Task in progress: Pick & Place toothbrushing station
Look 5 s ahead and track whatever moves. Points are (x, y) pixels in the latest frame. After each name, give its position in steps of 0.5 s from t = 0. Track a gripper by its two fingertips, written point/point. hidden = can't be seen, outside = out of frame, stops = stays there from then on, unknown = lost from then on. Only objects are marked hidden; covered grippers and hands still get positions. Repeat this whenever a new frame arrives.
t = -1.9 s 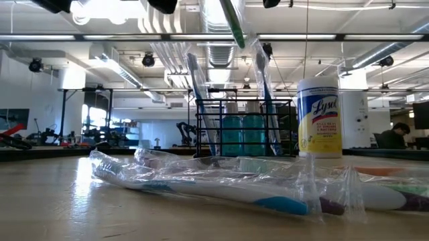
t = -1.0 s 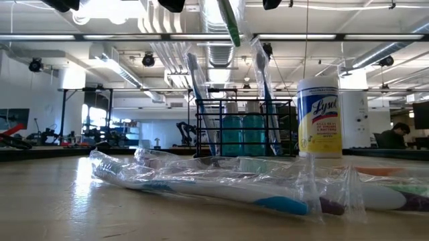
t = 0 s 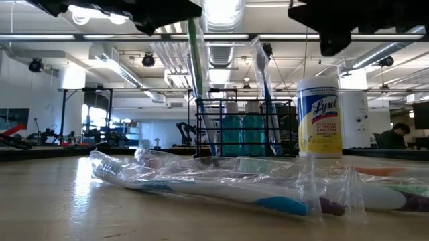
wrapped green toothbrush 1: (194, 42) (203, 62) (200, 88) (199, 97) stops
wrapped blue and white toothbrush: (202, 188) (202, 188) (202, 188) (202, 188) (202, 188) (202, 188) (202, 188) (202, 188) (202, 188) (202, 188) (163, 199)
wrapped purple and white toothbrush 1: (243, 183) (243, 183) (243, 183) (243, 183) (243, 183) (243, 183) (243, 183) (243, 183) (243, 183) (243, 183) (229, 194)
wrapped purple and white toothbrush 2: (322, 189) (322, 189) (322, 189) (322, 189) (322, 189) (322, 189) (322, 189) (322, 189) (322, 189) (322, 189) (310, 195)
robot's left gripper: (198, 10)/(198, 9) (210, 39)/(210, 39) (210, 67)/(210, 66) (205, 78)/(206, 77) (206, 73)/(209, 69) (189, 43)/(190, 30) (128, 5)/outside (103, 39)/(102, 38) stops
robot's right gripper: outside/(288, 13) outside/(290, 9) (295, 0)/(291, 7) (293, 3)/(293, 5) (293, 6)/(293, 6) (293, 6)/(293, 6) (293, 10)/(293, 10) (295, 41)/(295, 41) (337, 64)/(335, 67) outside/(403, 170) outside/(427, 214)

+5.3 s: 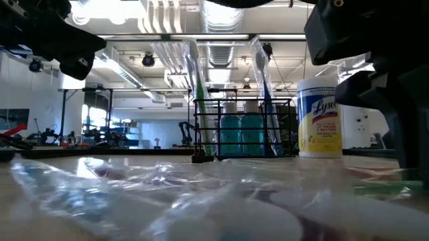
wrapped green toothbrush 2: (382, 188) (302, 63) (277, 31) (258, 5) (260, 3) (249, 3) (243, 3) (236, 3) (198, 3) (159, 7) (143, 5)
wrapped blue and white toothbrush: (124, 211) (114, 214) stops
robot's left gripper: (102, 39)/(101, 38) (101, 44)/(100, 43) (96, 26)/(96, 25) outside outside outside outside outside outside outside outside
robot's right gripper: outside (330, 75)/(329, 76) outside outside outside outside outside outside outside/(232, 1) outside outside

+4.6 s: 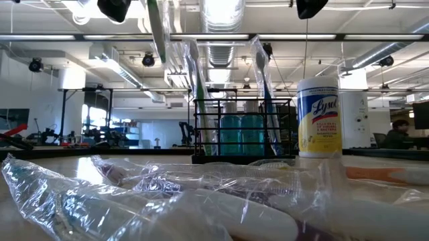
wrapped green toothbrush 2: (152, 8) (141, 4) (113, 3) (90, 7) (80, 9) (126, 10) (179, 25) (202, 40) (207, 62) (209, 85) (210, 94)
robot's left gripper: outside outside outside outside outside outside (191, 13)/(191, 12) (212, 24)/(212, 23) (215, 49)/(215, 48) (217, 72)/(218, 71) (218, 92)/(220, 91)

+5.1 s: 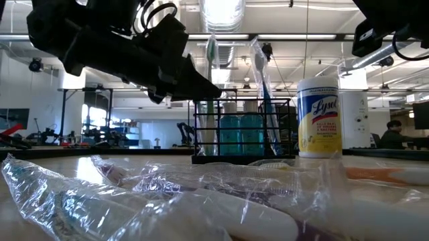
robot's left gripper: (218, 92)/(220, 91) (216, 86)/(222, 81) (212, 59)/(218, 50) (175, 13)/(171, 1) (106, 5)/(106, 4) (94, 25)/(93, 25) (92, 24)/(92, 23) (93, 20)/(92, 19) (97, 16)/(97, 16) stops
robot's right gripper: outside outside outside outside (345, 6)/(345, 6) (340, 20)/(340, 20) (332, 58)/(332, 58) stops

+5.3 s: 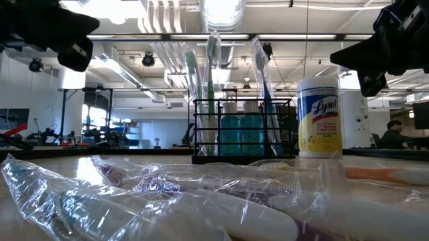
robot's left gripper: (95, 19)/(94, 19) outside (109, 16)/(108, 15) outside outside (92, 48)/(91, 47) (95, 49)/(94, 49) (96, 35)/(95, 35) (95, 33)/(95, 32) (95, 30)/(95, 30) (95, 23)/(95, 23)
robot's right gripper: (330, 58)/(330, 58) (330, 46)/(330, 46) (317, 10)/(317, 10) outside outside outside (295, 22)/(295, 23) (297, 25)/(297, 25) (299, 51)/(299, 53) (304, 92)/(305, 98) (332, 128)/(332, 131)

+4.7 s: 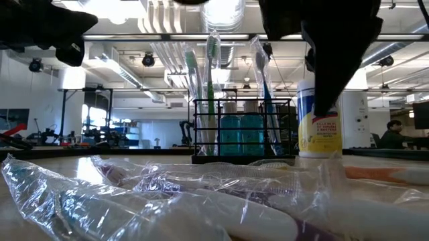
robot's left gripper: (95, 27)/(95, 26) (95, 24)/(95, 23) (95, 24)/(95, 24) (95, 15)/(95, 14) (95, 17)/(95, 16) (88, 13)/(87, 12) (118, 3)/outside outside outside outside outside
robot's right gripper: (319, 112)/(319, 118) (344, 142)/(340, 143) (362, 196)/(351, 184) (385, 188)/(383, 187) outside outside outside outside outside outside outside

